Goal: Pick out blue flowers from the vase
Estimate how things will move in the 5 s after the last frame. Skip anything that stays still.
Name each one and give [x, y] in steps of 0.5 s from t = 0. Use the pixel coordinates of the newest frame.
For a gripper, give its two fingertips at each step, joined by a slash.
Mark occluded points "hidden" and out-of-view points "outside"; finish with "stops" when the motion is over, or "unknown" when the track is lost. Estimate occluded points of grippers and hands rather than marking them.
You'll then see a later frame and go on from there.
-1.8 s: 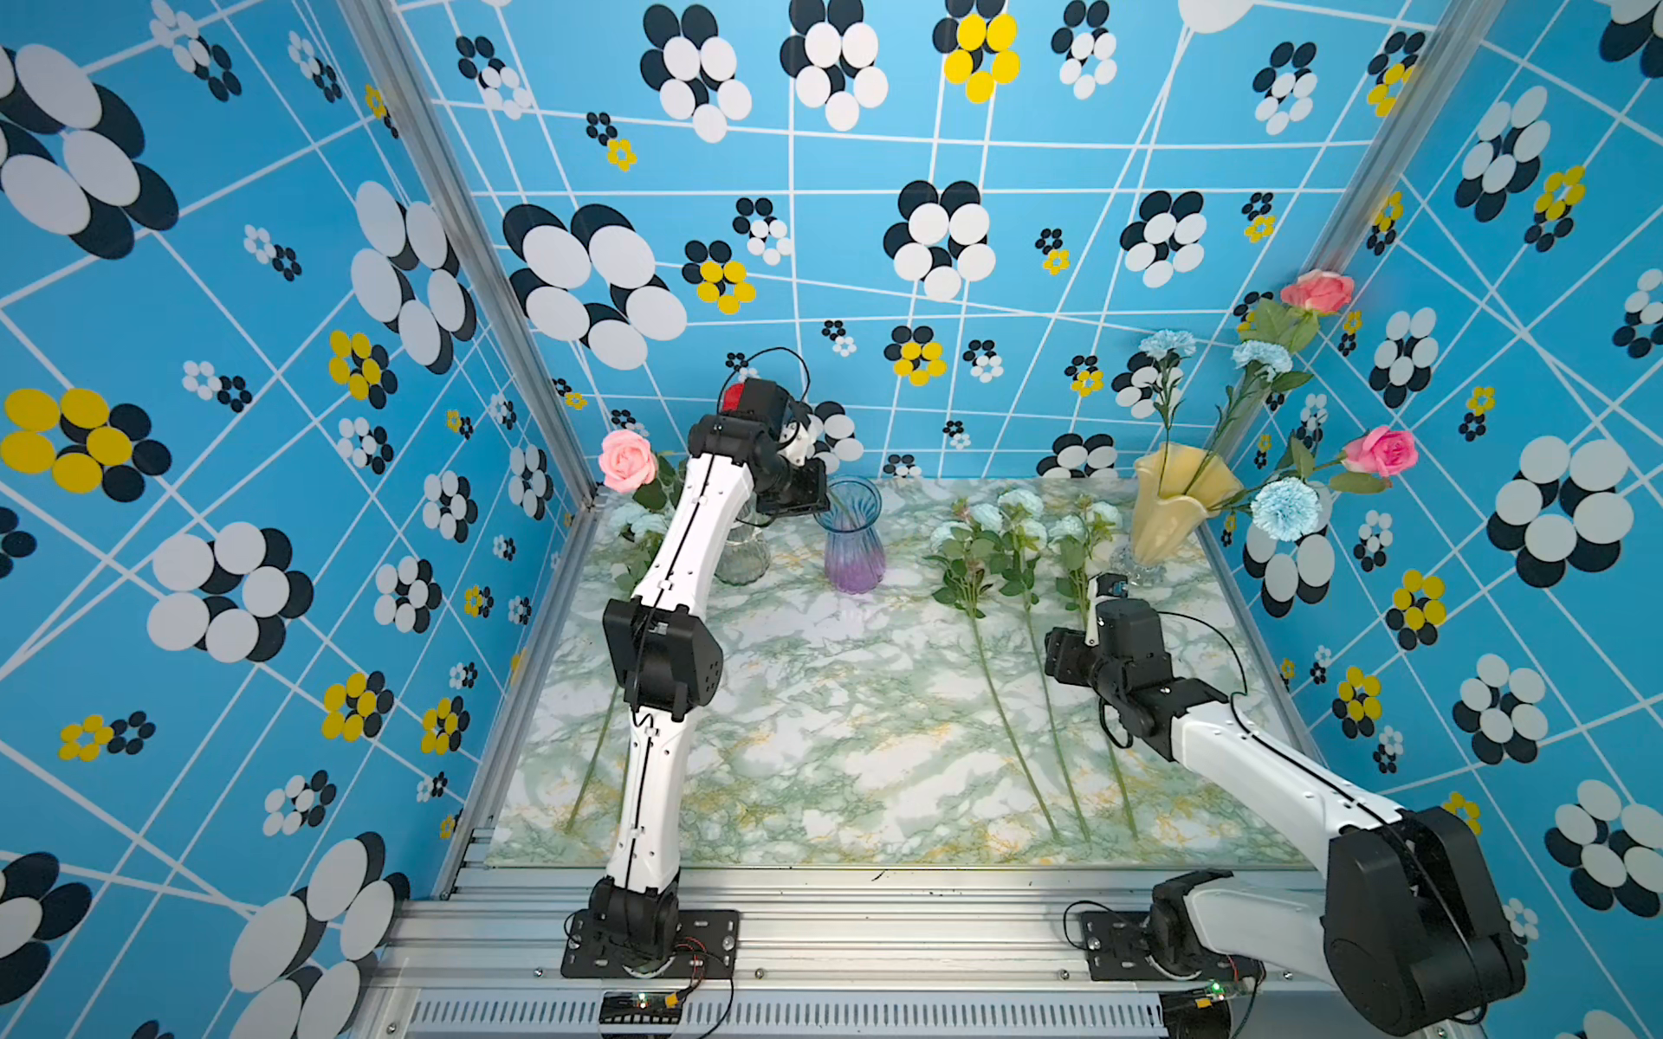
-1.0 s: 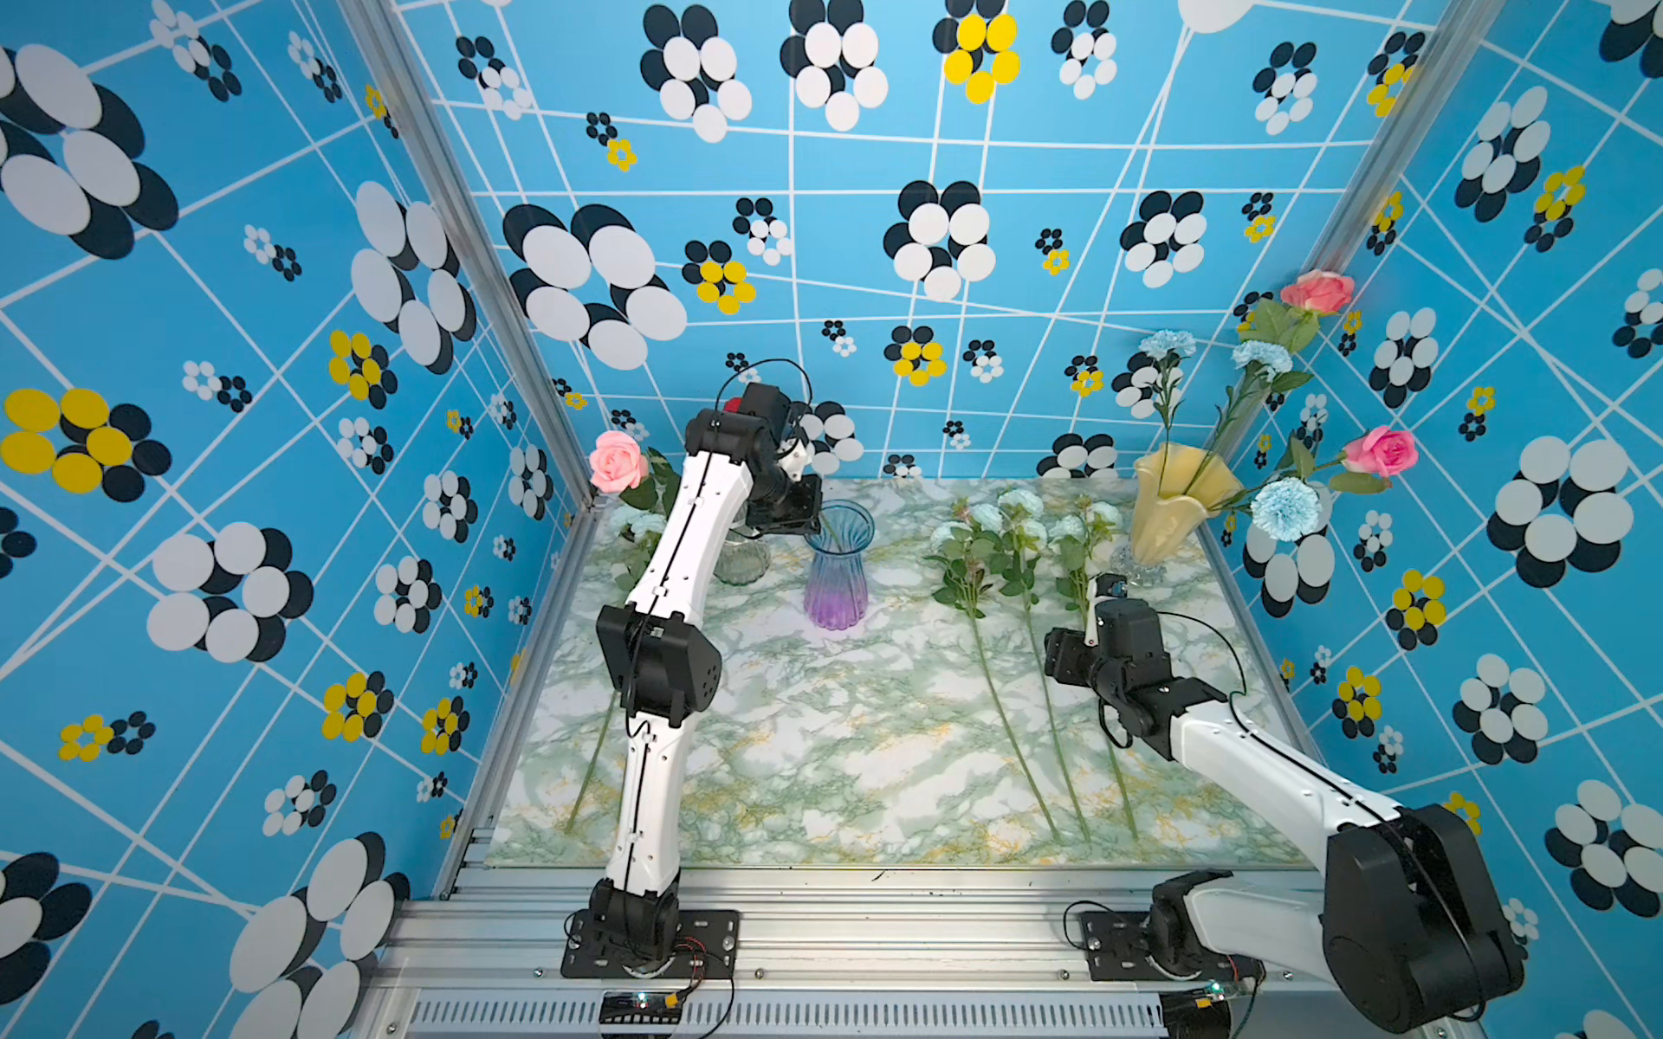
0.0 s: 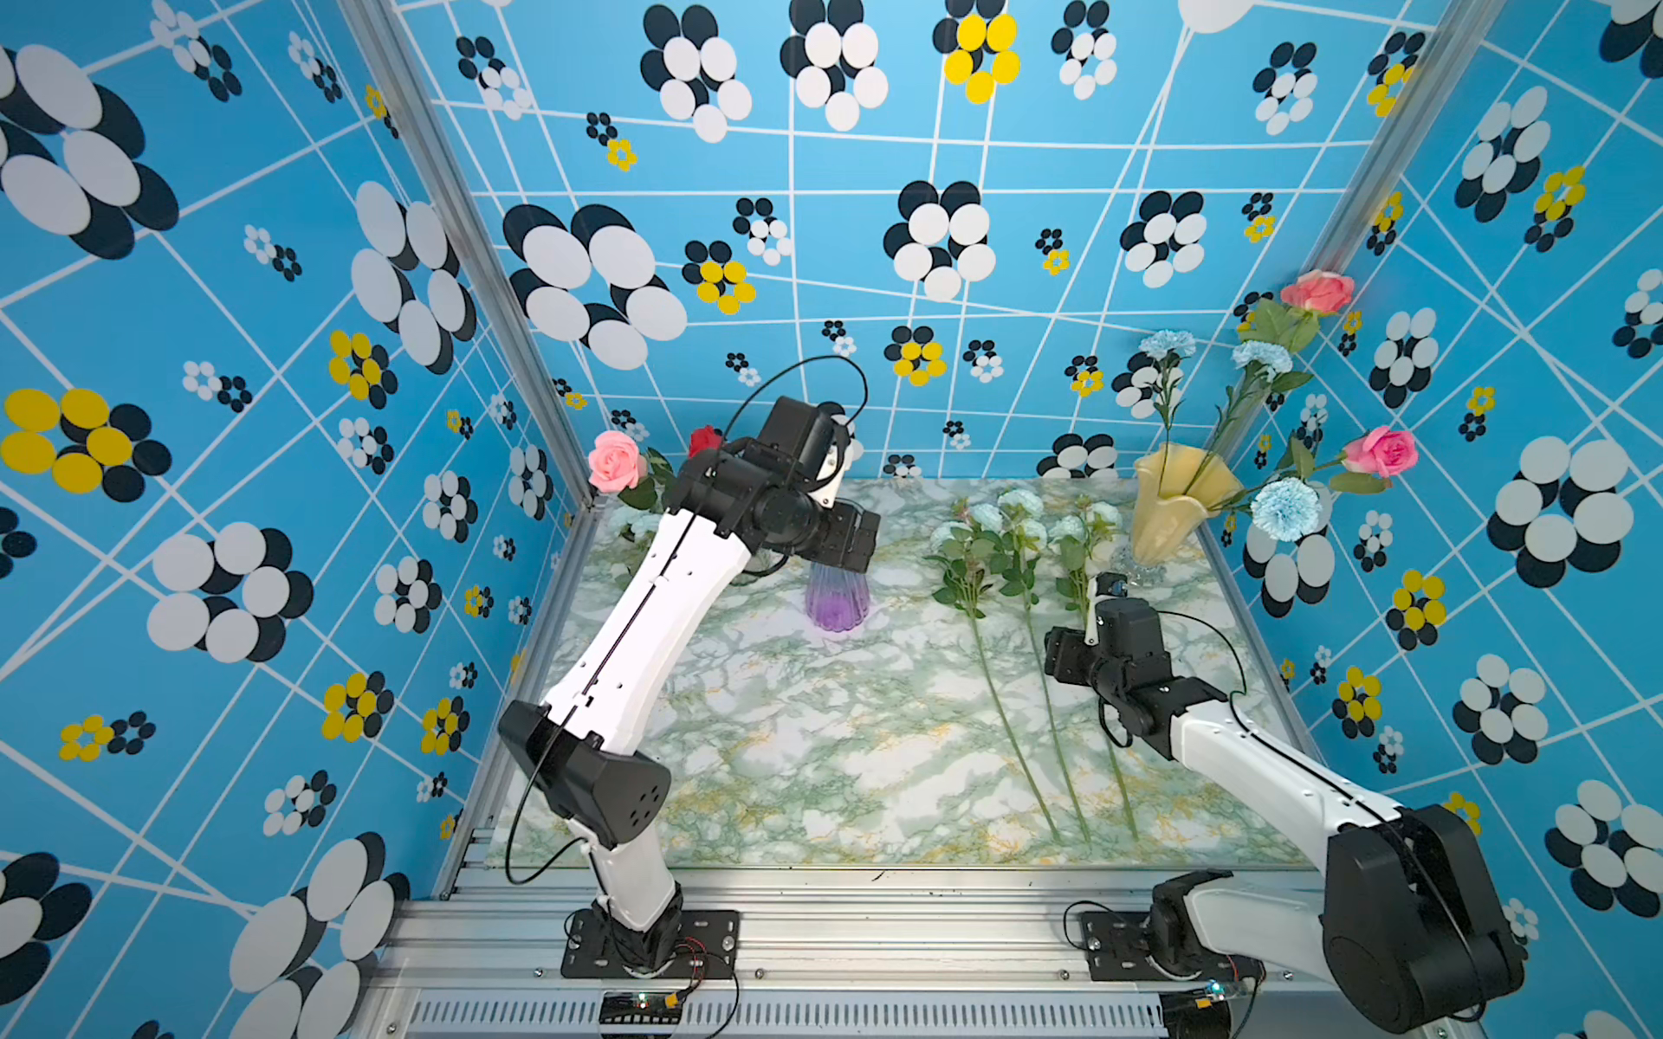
robot's left gripper: [802, 532]/[872, 549] [791, 629]/[856, 651] [813, 616]/[855, 627] [835, 604]/[869, 614] [836, 589]/[875, 601] [845, 639]/[901, 669] [821, 678]/[880, 713] stops
robot's right gripper: [1047, 637]/[1091, 643] [1046, 638]/[1091, 644] [1046, 638]/[1091, 644] [1046, 638]/[1091, 644] [1047, 637]/[1091, 643] [1075, 541]/[1126, 544] [1106, 516]/[1160, 513] [1149, 507]/[1202, 502] [1137, 492]/[1179, 487] [1130, 478]/[1165, 474] [1128, 494]/[1160, 489]

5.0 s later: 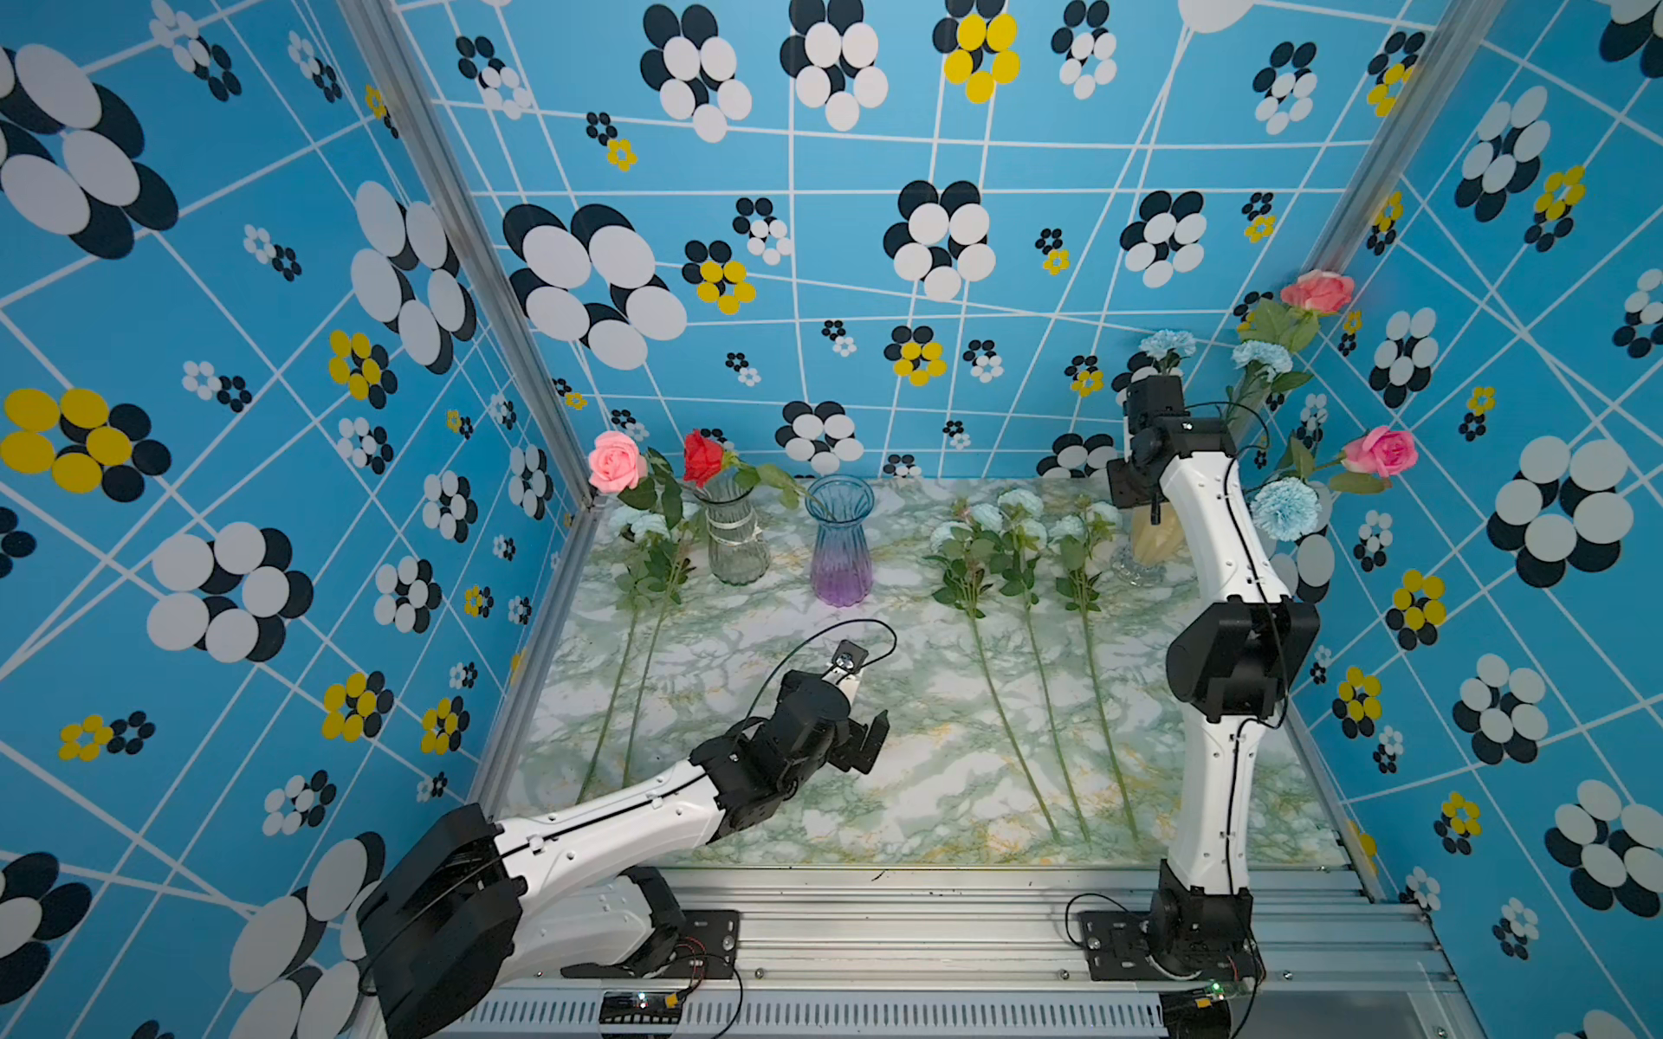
yellow fluted vase: [1172, 504] [1169, 505] [1168, 513] [1165, 546] [1148, 565] [1107, 574] [1036, 606] [981, 633] [954, 636] [937, 630] [938, 629]
light blue carnation: [1164, 410] [1149, 415] [1141, 423] [1135, 451] [1111, 463] [1068, 466] [994, 495] [935, 528] [896, 544] [871, 550] [876, 545]
light blue carnation: [1247, 509] [1241, 512] [1242, 524] [1250, 551] [1249, 561] [1226, 572] [1164, 594] [1102, 611] [1067, 618] [1045, 618] [1039, 626]
light blue carnation: [1226, 418] [1222, 418] [1225, 425] [1221, 456] [1196, 467] [1156, 467] [1078, 495] [1012, 521] [974, 527] [949, 527] [951, 525]
coral rose: [1265, 366] [1250, 360] [1249, 362] [1250, 391] [1212, 395] [1168, 390] [1087, 424] [1010, 449] [971, 454] [926, 457] [953, 455]
bright pink rose: [1310, 473] [1304, 479] [1306, 495] [1320, 517] [1327, 513] [1311, 524] [1241, 545] [1166, 564] [1125, 571] [1091, 569] [1084, 579]
robot's left gripper: [824, 679]/[884, 715] [824, 679]/[884, 715] [824, 678]/[884, 713] [822, 676]/[883, 711] [822, 676]/[883, 711] [801, 669]/[864, 695] [739, 681]/[801, 683] [744, 689]/[804, 690] [745, 688]/[804, 690] [745, 688]/[804, 690] [756, 669]/[815, 674]
robot's right gripper: [1129, 494]/[1160, 489] [1148, 493]/[1155, 492] [1151, 505]/[1158, 504] [1160, 545]/[1166, 544] [1127, 560]/[1133, 559] [1113, 571]/[1120, 569] [1033, 603]/[1039, 600] [980, 632]/[985, 628] [952, 641]/[958, 637] [928, 645]/[934, 640] [918, 597]/[958, 569]

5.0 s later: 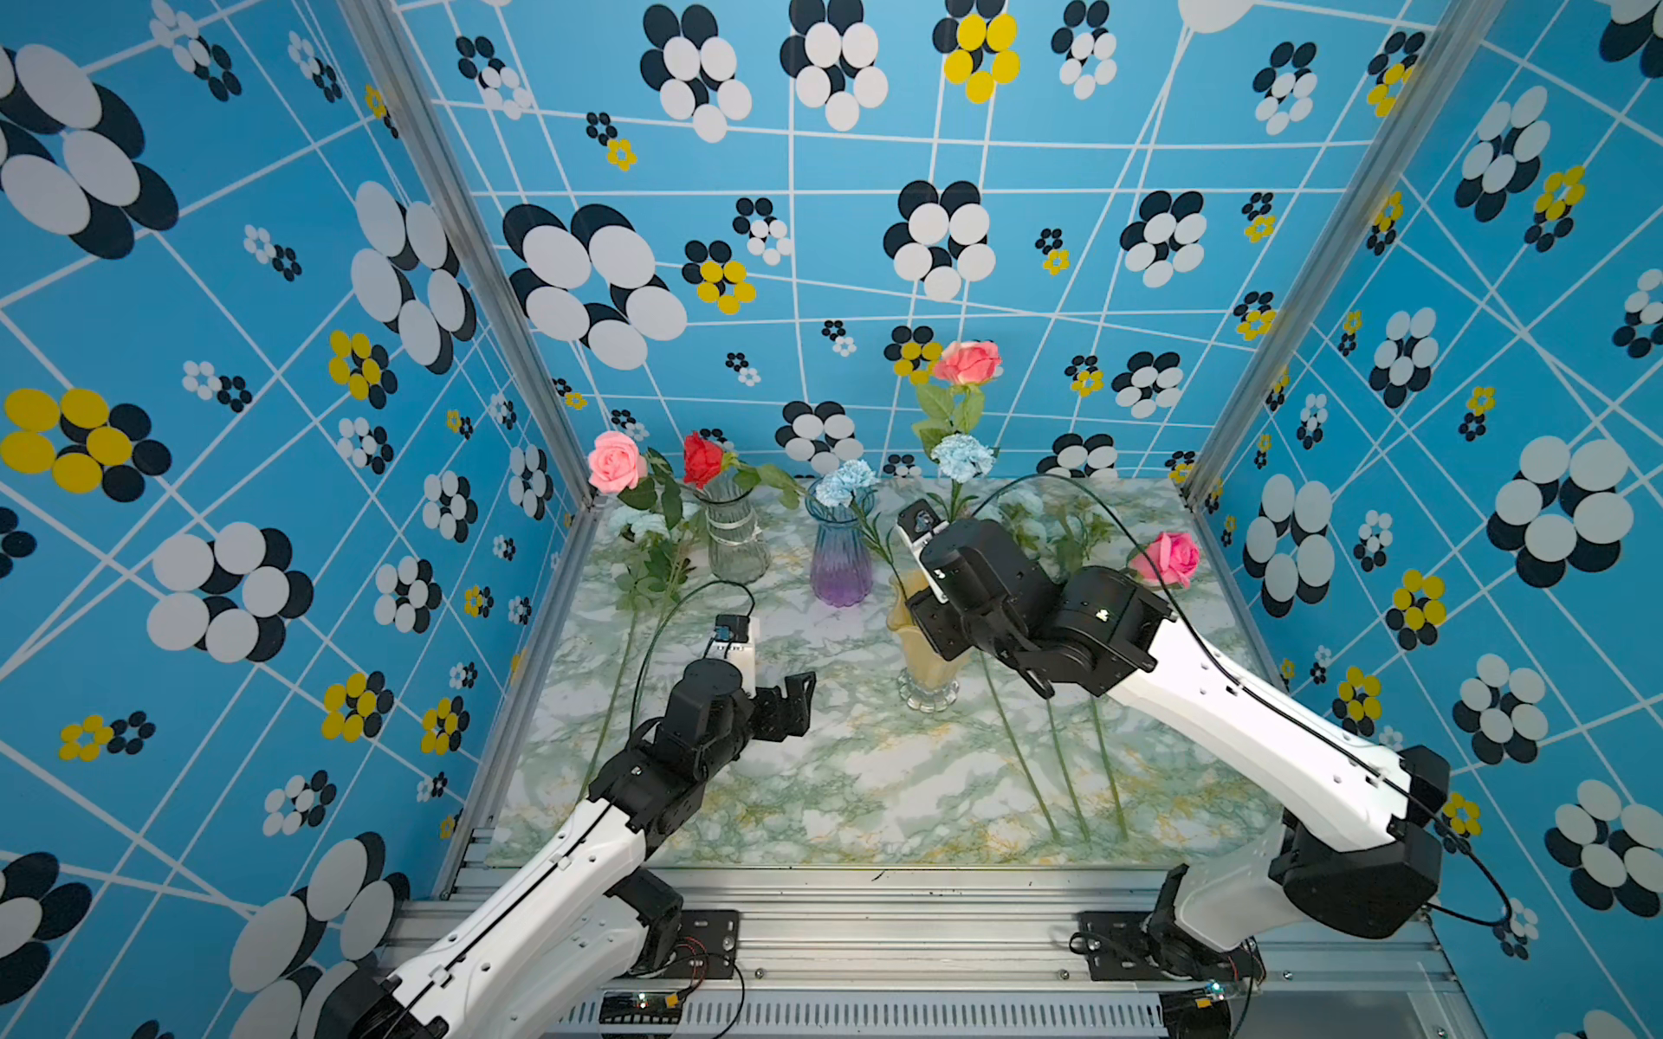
light blue carnation: [876, 545] [876, 545] [876, 545] [876, 545] [876, 545] [878, 543] [891, 530] [909, 501] [941, 470] [927, 478] [910, 489]
robot's left gripper: [754, 673]/[813, 677] [792, 633]/[846, 644] [757, 706]/[813, 714] [757, 691]/[813, 700] [757, 689]/[813, 697] [757, 689]/[813, 697] [756, 689]/[813, 698] [776, 658]/[835, 672] [841, 541]/[892, 567] stops
robot's right gripper: [917, 600]/[956, 572] [937, 575]/[971, 554] [896, 566]/[924, 551] [895, 569]/[919, 556] [886, 576]/[905, 565] [888, 566]/[895, 562] [895, 563]/[897, 562] [919, 531]/[921, 530] [947, 493]/[949, 492] [935, 508]/[937, 507] [914, 527]/[915, 526]

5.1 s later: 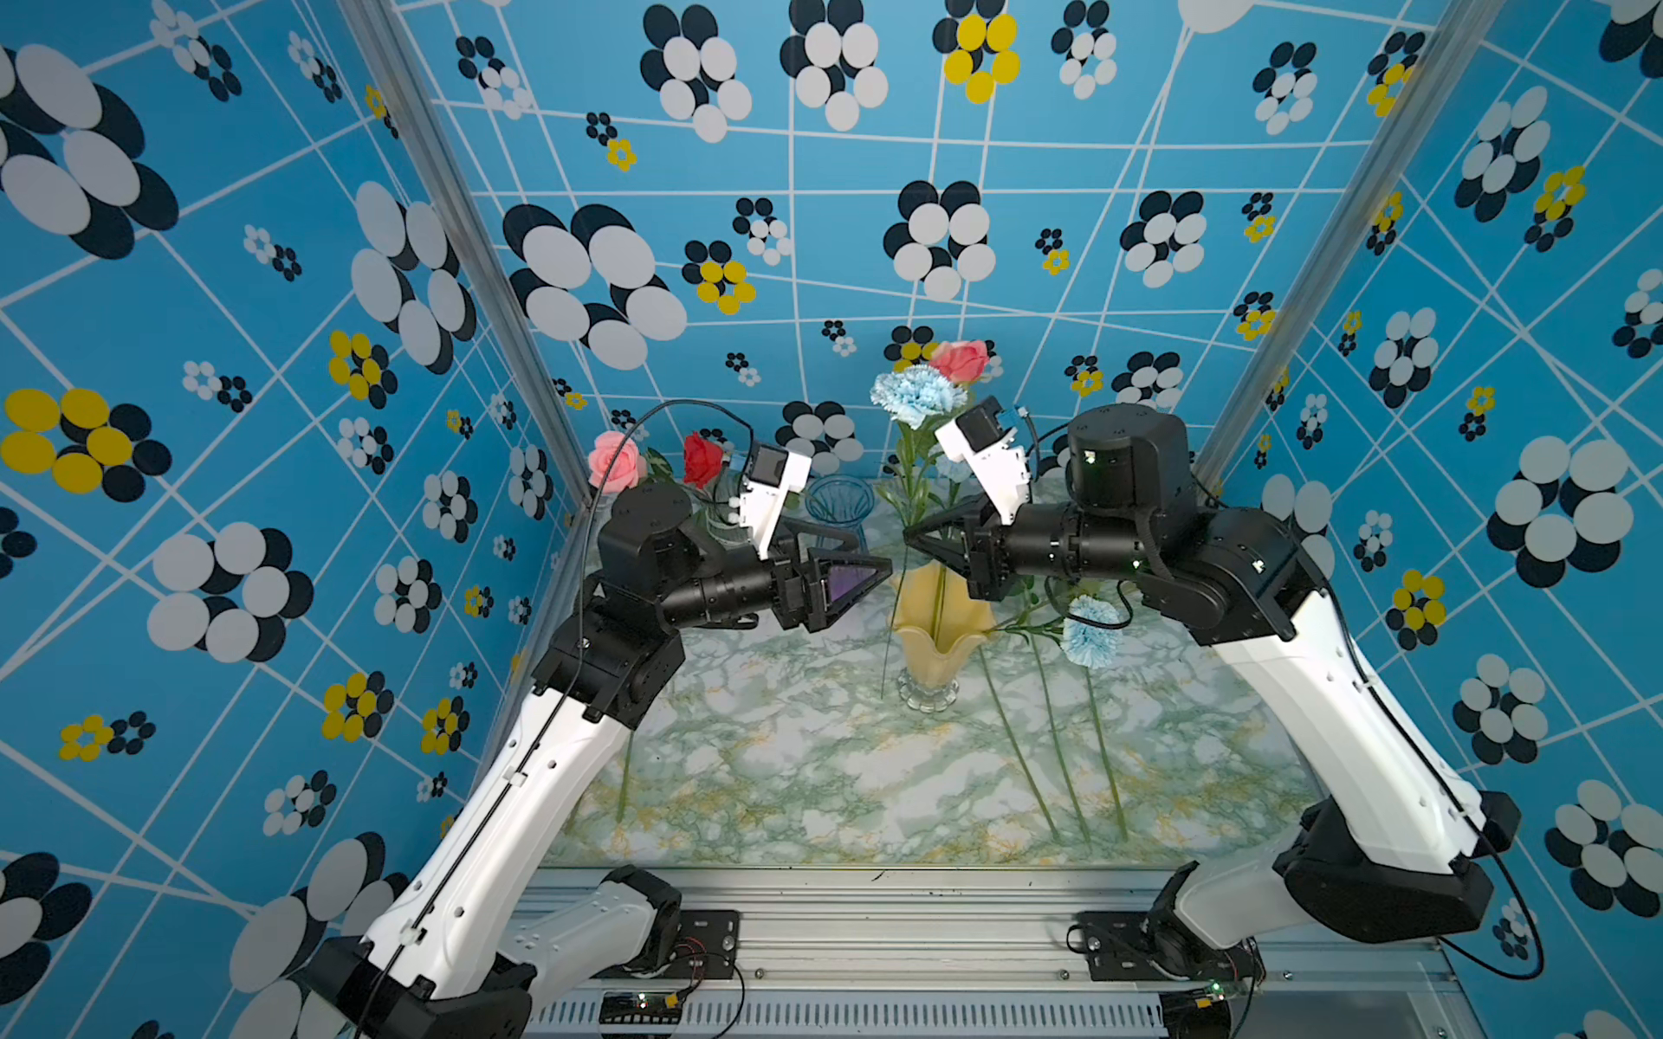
light blue carnation: [907, 491] [888, 507] [882, 512] [876, 524] [865, 532] [812, 599] [771, 656] [751, 681] [734, 687] [720, 688] [717, 688]
robot's left gripper: [859, 540]/[889, 566] [875, 564]/[896, 581] [886, 584]/[894, 590] [885, 584]/[889, 588] [874, 592]/[875, 593] [805, 638]/[806, 638] [772, 668]/[774, 668] [752, 690]/[753, 690] [743, 687]/[745, 687] [728, 694]/[730, 695] [706, 670]/[751, 673]
robot's right gripper: [907, 536]/[908, 535] [889, 554]/[891, 553] [886, 556]/[887, 554] [881, 571]/[881, 570] [880, 591]/[899, 572] [904, 628]/[943, 591] [929, 649]/[975, 603] [953, 652]/[1001, 602] stops

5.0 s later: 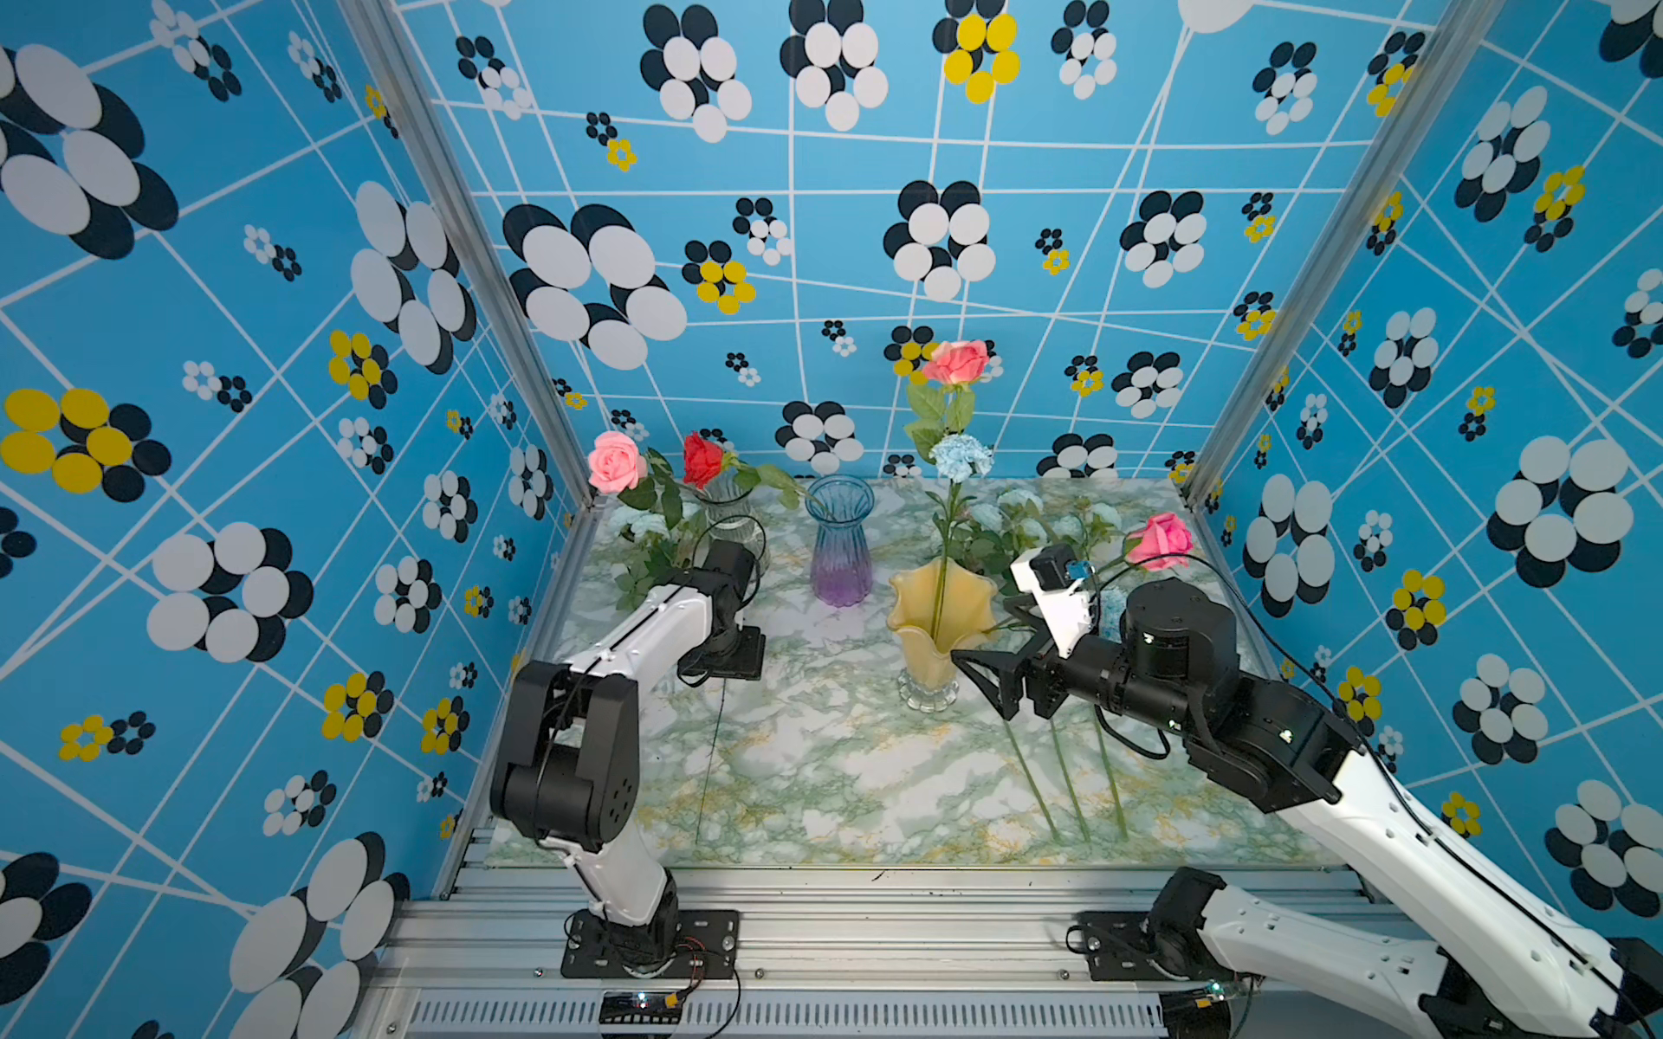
light blue carnation: [1050, 613] [1042, 623] [1042, 625] [1043, 625] [1045, 620] [1042, 601] [1032, 572] [1034, 562] stops
bright pink rose: [1081, 571] [1084, 574] [1084, 574] [1084, 574] [1081, 568] [1067, 539] [1052, 512] [1050, 503] stops
robot's left gripper: [706, 670]/[751, 673] [760, 672]/[816, 692] [789, 708]/[843, 730] [797, 705]/[851, 728] [799, 709]/[853, 732] [802, 709]/[855, 733] [801, 704]/[855, 728] [801, 705]/[855, 729] [819, 642]/[878, 667] [891, 597]/[944, 625] [952, 595]/[992, 618]
robot's right gripper: [954, 655]/[1004, 606] [959, 604]/[1004, 570] [932, 560]/[960, 550] [953, 621]/[979, 611] [1027, 670]/[1054, 665] [1020, 618]/[1051, 617] [996, 595]/[1027, 593] [1014, 595]/[1021, 595] [1032, 587]/[1054, 588] [1016, 607]/[1033, 610] [1005, 579]/[1020, 583]

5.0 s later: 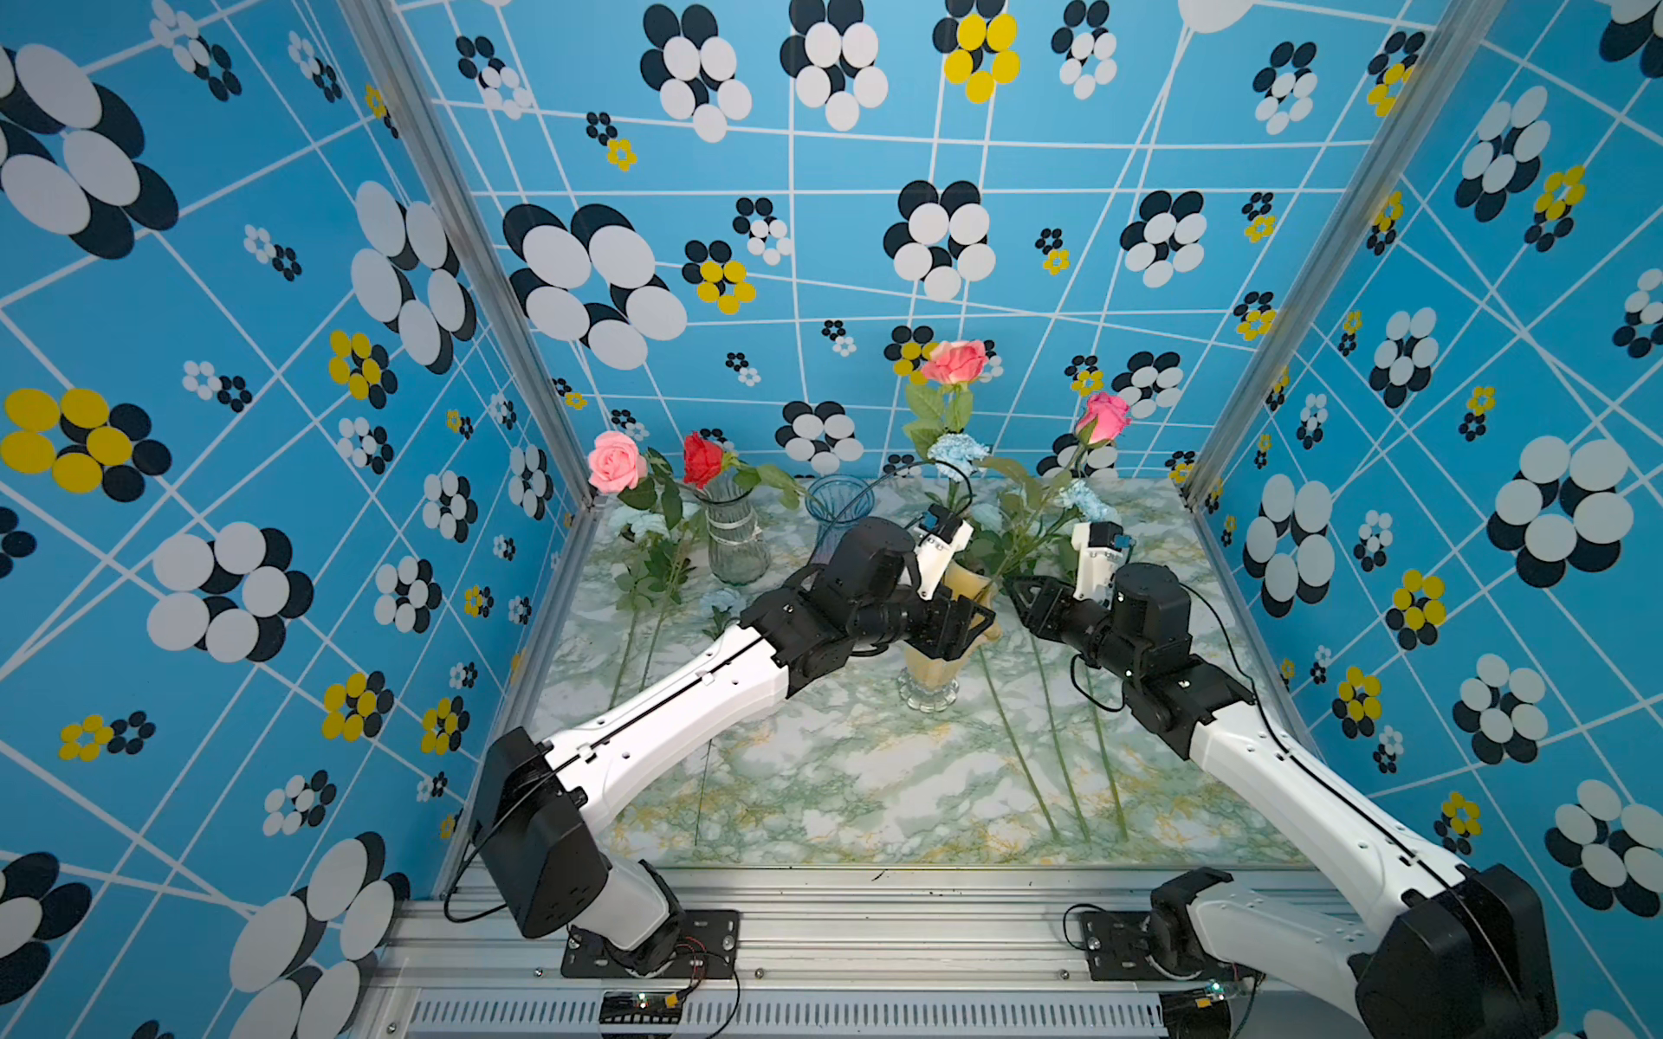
light blue carnation: [1034, 556] [1027, 551] [1020, 545] [1013, 540] [1020, 536] [1027, 532] [1032, 530] [1029, 528] [1025, 525] [1015, 522] [1003, 517]
bright pink rose: [1045, 494] [1036, 490] [1027, 487] [1019, 483] [1010, 487] [1001, 491] [996, 486] [1011, 478] [1032, 483] stops
robot's left gripper: [952, 595]/[992, 618] [961, 603]/[999, 626] [958, 602]/[997, 627] [944, 591]/[983, 614] [966, 585]/[994, 602] [965, 566]/[1006, 592] [920, 548]/[958, 562] [981, 571]/[1013, 589] [993, 588]/[1010, 598] [1003, 578]/[1010, 582] [994, 567]/[995, 567]
robot's right gripper: [1005, 579]/[1020, 583] [998, 558]/[1013, 562] [982, 549]/[998, 553] [985, 560]/[989, 561] [1005, 541]/[1007, 541] [1007, 552]/[1008, 552] [1012, 553]/[1014, 553] [1002, 555]/[1004, 555] [998, 548]/[1000, 549] [994, 551]/[997, 552] [983, 546]/[1017, 549]

